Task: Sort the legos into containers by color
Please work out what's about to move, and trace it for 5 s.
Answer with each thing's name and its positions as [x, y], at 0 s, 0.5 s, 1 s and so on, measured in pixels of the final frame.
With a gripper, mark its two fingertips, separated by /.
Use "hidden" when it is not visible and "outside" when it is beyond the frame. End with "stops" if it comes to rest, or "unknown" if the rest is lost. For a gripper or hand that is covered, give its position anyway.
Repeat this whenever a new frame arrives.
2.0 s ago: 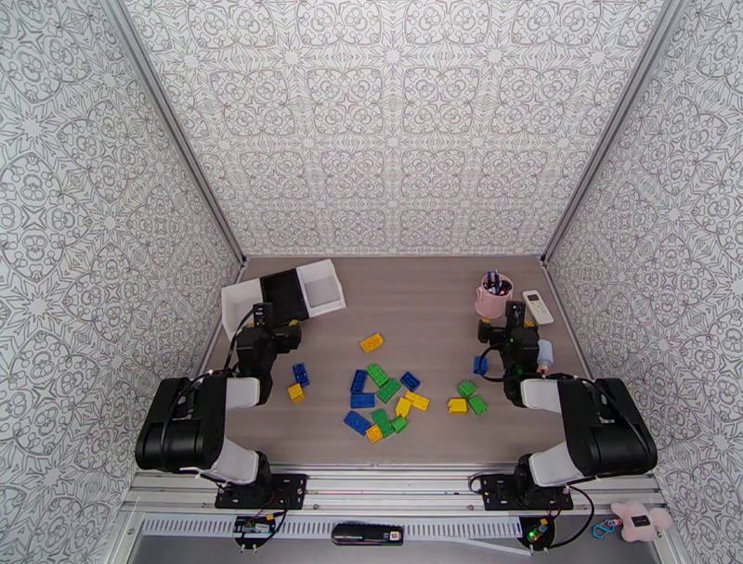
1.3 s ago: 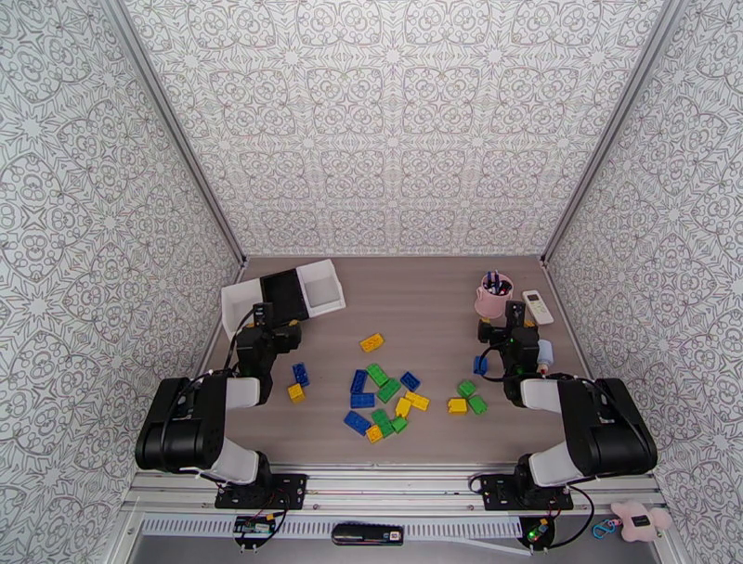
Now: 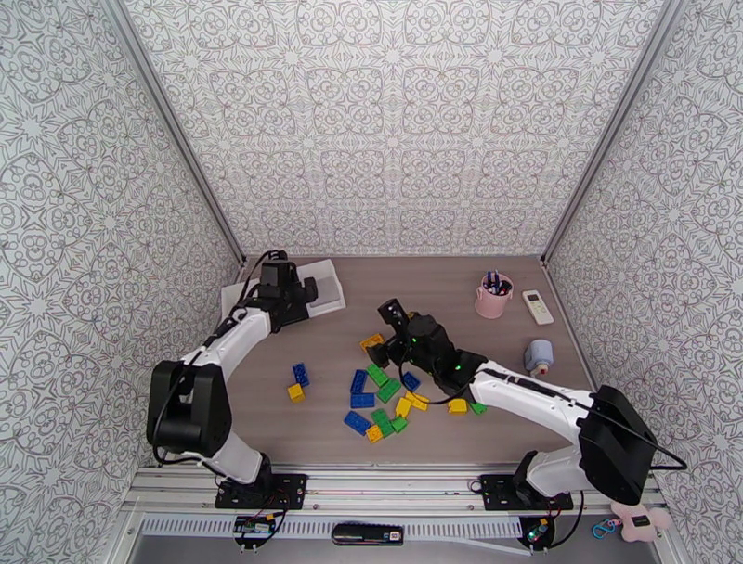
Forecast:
white and black three-compartment tray: [283, 298] [283, 298] [283, 298] [292, 297] [334, 291] [348, 290] [353, 289] [355, 290] [358, 292] [382, 295] [388, 296]
left gripper: [275, 290]/[311, 284] [291, 297]/[318, 291] [298, 298]/[312, 294] [307, 298]/[319, 295] [346, 296]/[357, 294] [360, 295]/[371, 294] [358, 295]/[372, 294] [329, 298]/[345, 295] [337, 301]/[348, 299] [360, 301]/[369, 300] [362, 300]/[378, 301]
right gripper: [371, 347]/[411, 316] [359, 348]/[399, 315] [362, 342]/[406, 311] [366, 339]/[412, 312] [384, 339]/[432, 319] [395, 341]/[445, 326] [399, 343]/[449, 330] [383, 347]/[430, 326] [384, 346]/[431, 325] [388, 343]/[437, 325] [401, 336]/[451, 326]

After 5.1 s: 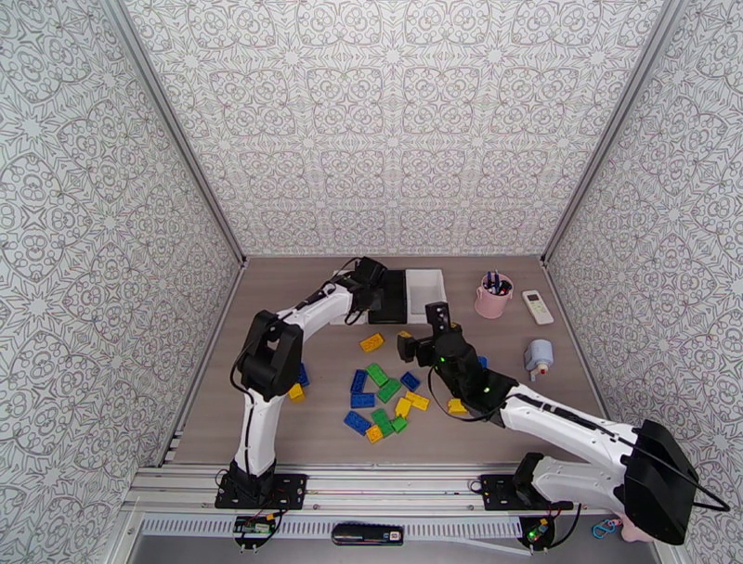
small blue lego brick: [479, 366] [479, 366] [479, 366] [479, 366] [476, 364] hidden hidden [423, 297] stops
left gripper: [361, 299]/[378, 301] [353, 306]/[391, 310] [389, 319]/[417, 347] [393, 324]/[422, 351] [392, 324]/[421, 352] [377, 324]/[406, 352] [358, 325]/[389, 351] [346, 324]/[377, 347] [351, 319]/[375, 340] [359, 325]/[377, 346] [364, 332]/[378, 350]
right gripper: [404, 334]/[454, 326] [449, 327]/[492, 328] [462, 341]/[498, 345] [466, 358]/[490, 359] [468, 362]/[484, 363] [445, 337]/[461, 338] [424, 310]/[440, 310] [416, 296]/[437, 295] [422, 310]/[457, 308] [427, 325]/[465, 321] [429, 331]/[468, 327]

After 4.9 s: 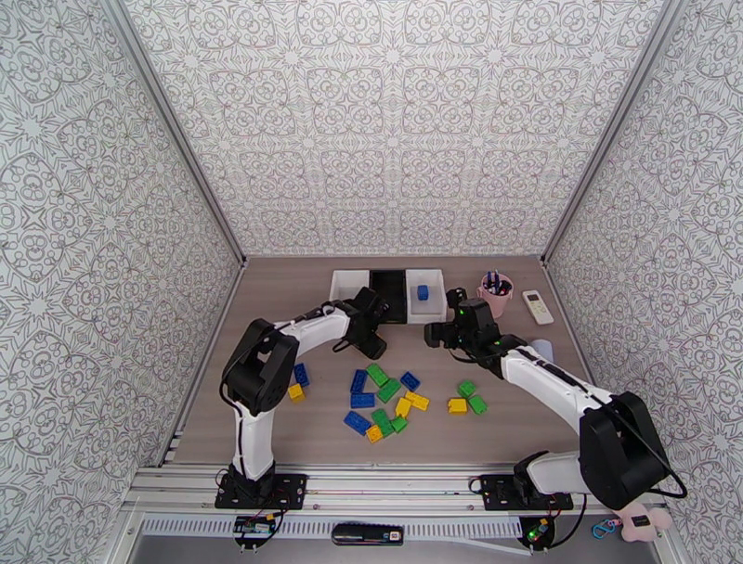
long yellow lego brick: hidden hidden [367, 316] hidden hidden hidden hidden hidden hidden hidden [351, 295]
left gripper: [363, 331]/[378, 350] [366, 335]/[374, 347] [362, 311]/[370, 325] [349, 294]/[358, 303] [337, 292]/[361, 296] [354, 303]/[383, 316] [381, 311]/[404, 334] [389, 312]/[410, 339] [383, 315]/[405, 342] [373, 319]/[398, 345] [363, 323]/[390, 348]
right gripper: [430, 332]/[468, 327] [428, 330]/[468, 325] [411, 338]/[452, 326] [411, 337]/[453, 326] [426, 338]/[468, 335] [445, 361]/[484, 360] [453, 383]/[486, 378] [457, 388]/[480, 383] [452, 373]/[469, 370] [438, 347]/[455, 344] [425, 321]/[441, 318]

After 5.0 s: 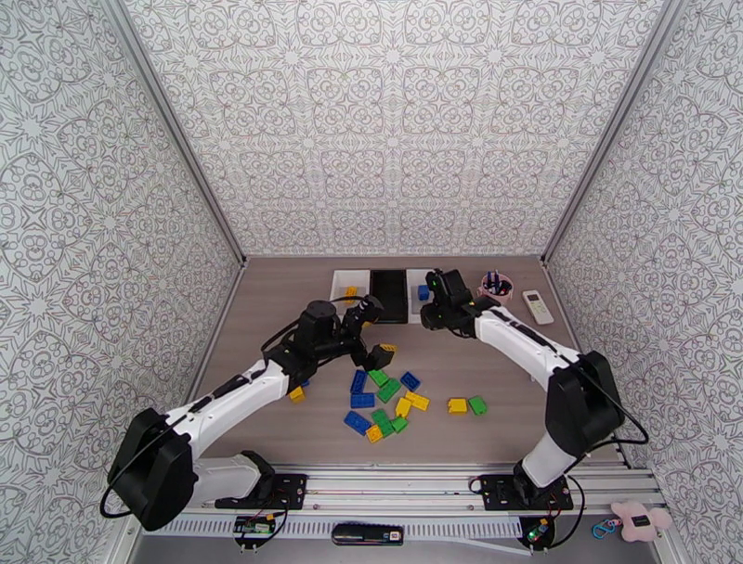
long blue lego brick: [301, 375] [301, 375] [301, 375] [301, 375] [301, 375] [301, 375] [302, 375] [304, 366] [339, 339] [383, 308] [407, 299]
left gripper: [363, 323]/[390, 348] [348, 325]/[377, 348] [337, 323]/[368, 344] [308, 327]/[344, 330] [292, 339]/[325, 331] [287, 358]/[317, 351] [292, 371]/[311, 367] [296, 365]/[311, 362] [331, 337]/[346, 335] [375, 305]/[390, 304] [394, 297]/[410, 295]
right gripper: [425, 321]/[441, 318] [394, 296]/[410, 292] [384, 295]/[404, 290] [380, 305]/[408, 287] [376, 325]/[402, 301] [376, 332]/[403, 307] [376, 333]/[403, 309] [379, 333]/[407, 311] [399, 328]/[433, 312] [424, 323]/[463, 312] [428, 325]/[469, 315]

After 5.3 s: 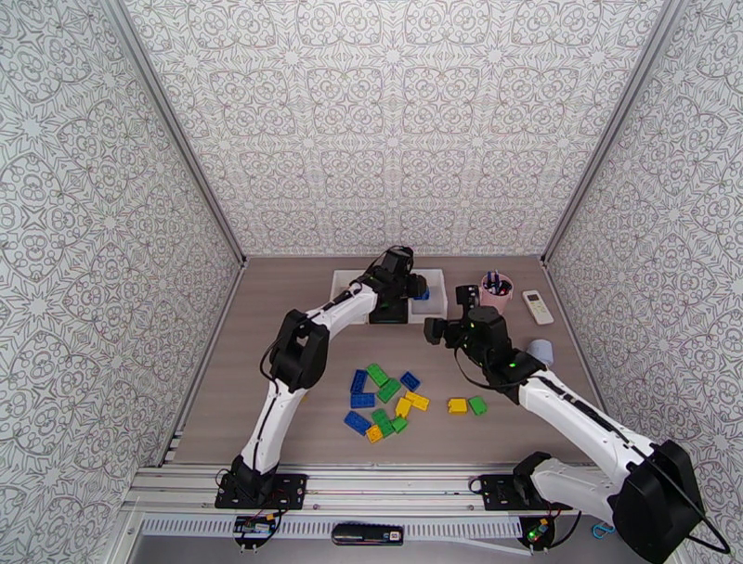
left gripper: [405, 291]/[423, 289] [376, 295]/[403, 295] [346, 298]/[383, 301] [331, 306]/[370, 309] [332, 306]/[371, 309] [332, 307]/[371, 310] [344, 307]/[380, 322] [360, 315]/[390, 338] [364, 317]/[393, 341] [365, 319]/[393, 344] [366, 322]/[392, 347]
right gripper: [431, 326]/[472, 317] [418, 349]/[453, 335] [405, 373]/[433, 353] [399, 389]/[420, 370] [404, 386]/[416, 375] [404, 383]/[417, 371] [418, 357]/[431, 348] [425, 322]/[440, 317] [417, 305]/[432, 303] [422, 329]/[441, 325] [431, 362]/[456, 356]

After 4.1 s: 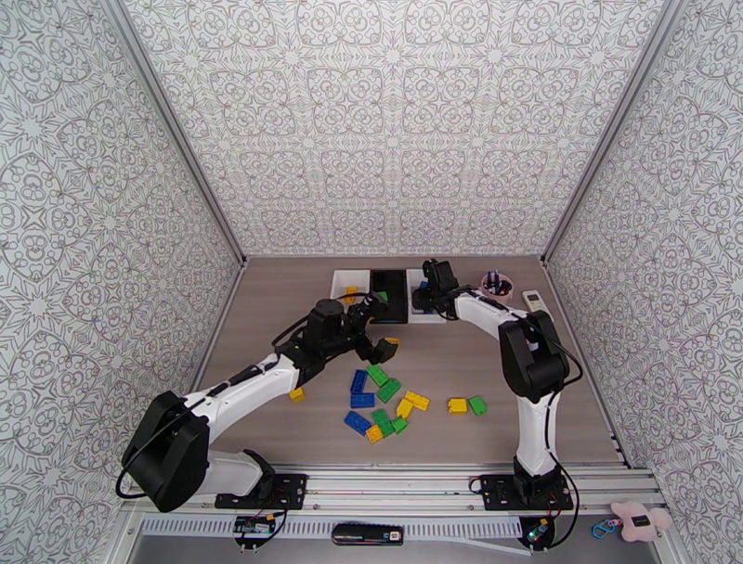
left gripper: [365, 317]/[394, 341] [365, 320]/[393, 344] [366, 323]/[392, 348] [367, 325]/[391, 351] [369, 326]/[392, 352] [370, 327]/[393, 354] [356, 328]/[381, 353] [338, 329]/[366, 352] [320, 332]/[351, 350] [302, 345]/[333, 350] [284, 357]/[315, 350]
right gripper: [414, 303]/[430, 301] [424, 336]/[444, 332] [433, 368]/[459, 363] [441, 395]/[470, 389] [444, 399]/[468, 393] [447, 402]/[466, 398] [421, 369]/[438, 366] [386, 328]/[403, 324] [359, 295]/[376, 289] [360, 297]/[381, 286] [361, 299]/[387, 282]

